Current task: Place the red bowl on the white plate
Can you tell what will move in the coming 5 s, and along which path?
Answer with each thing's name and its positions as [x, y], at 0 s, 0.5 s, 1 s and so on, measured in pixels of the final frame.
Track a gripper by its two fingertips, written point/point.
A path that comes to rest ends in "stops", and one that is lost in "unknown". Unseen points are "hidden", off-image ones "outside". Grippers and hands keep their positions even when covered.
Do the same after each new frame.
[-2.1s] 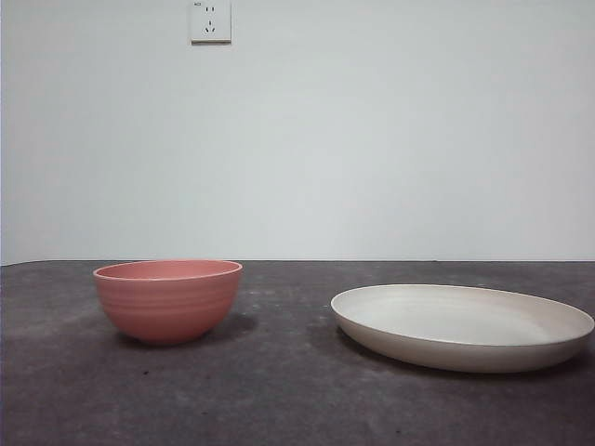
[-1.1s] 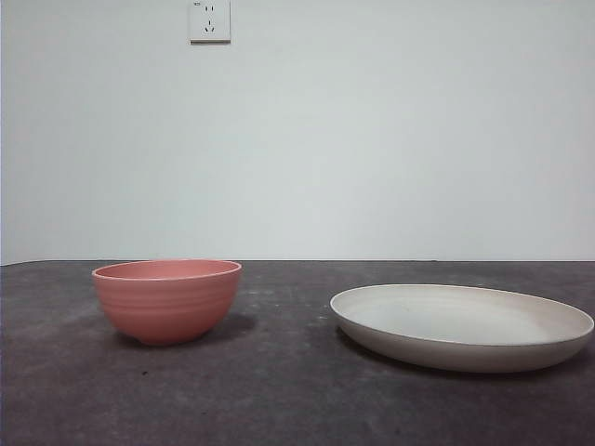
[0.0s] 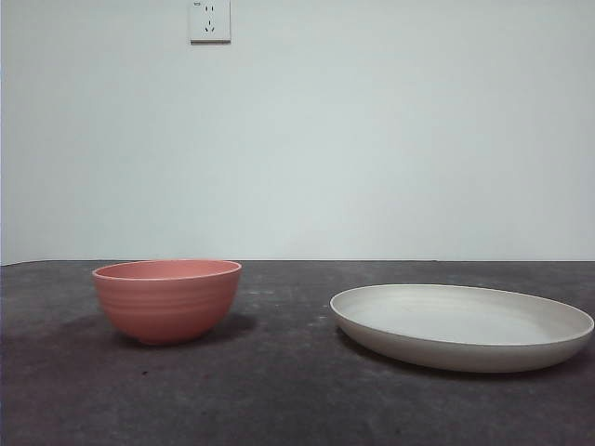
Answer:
red bowl: [167, 301] [167, 301] [167, 301] [167, 301] [167, 301] [167, 301] [166, 299] [190, 262] [294, 160] [387, 194] [431, 283]
left gripper: outside outside outside [44, 148]/[109, 113] [70, 228]/[136, 214] [84, 293]/[140, 287] [103, 291]/[118, 286] [131, 252]/[144, 248] [232, 160]/[243, 154] [323, 198]/[332, 191] [363, 279]/[374, 274]

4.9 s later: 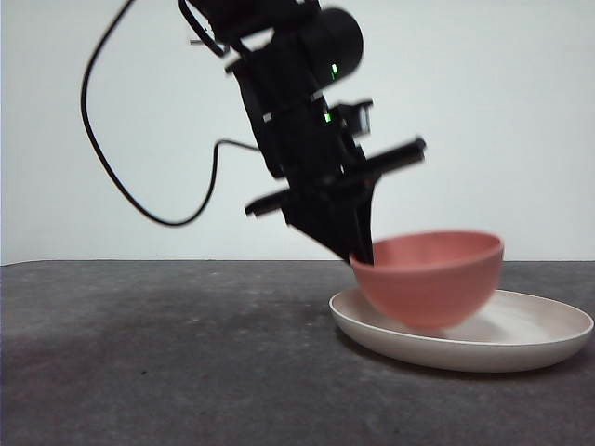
red bowl: [428, 279] [443, 296] [450, 302] stops
left gripper: [360, 274]/[371, 269] [366, 287]/[388, 282] [354, 257]/[404, 248] [330, 89]/[377, 64] outside [174, 42]/[191, 0] [173, 35]/[190, 0] stops
right gripper: outside outside outside outside outside outside outside [571, 120]/[593, 141] [540, 222]/[590, 245] [533, 283]/[579, 303] [535, 310]/[563, 311]

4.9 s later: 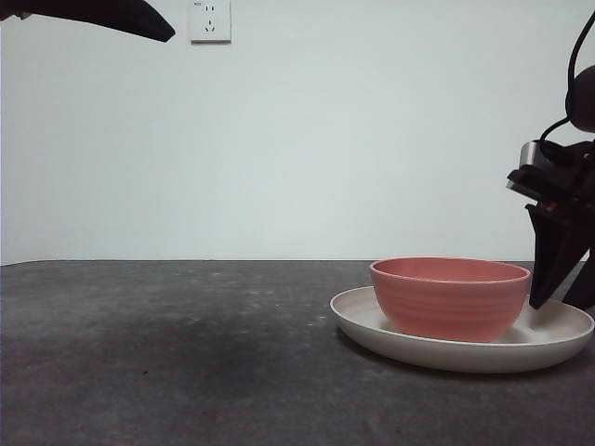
red bowl: [450, 302] [445, 300] [395, 236] [288, 240] [270, 297] [268, 307] stops
white plate: [462, 328] [457, 327] [406, 262] [298, 265] [286, 320] [284, 330] stops
left gripper: [171, 36]/[188, 0] [171, 36]/[188, 0] [168, 40]/[186, 0] [168, 40]/[186, 0] [167, 41]/[184, 0] [166, 41]/[184, 0] [166, 41]/[184, 0] [166, 41]/[184, 0] [171, 28]/[183, 0] [179, 9]/[183, 2] [180, 8]/[184, 1]
right gripper: [534, 308]/[563, 308] [547, 323]/[557, 324] [495, 255]/[509, 255] [398, 261]/[408, 263] [384, 306]/[396, 312] [381, 272]/[421, 296] [445, 143]/[490, 173] [493, 46]/[531, 100] [518, 24]/[543, 68] [529, 43]/[535, 51] [529, 43]/[535, 51]

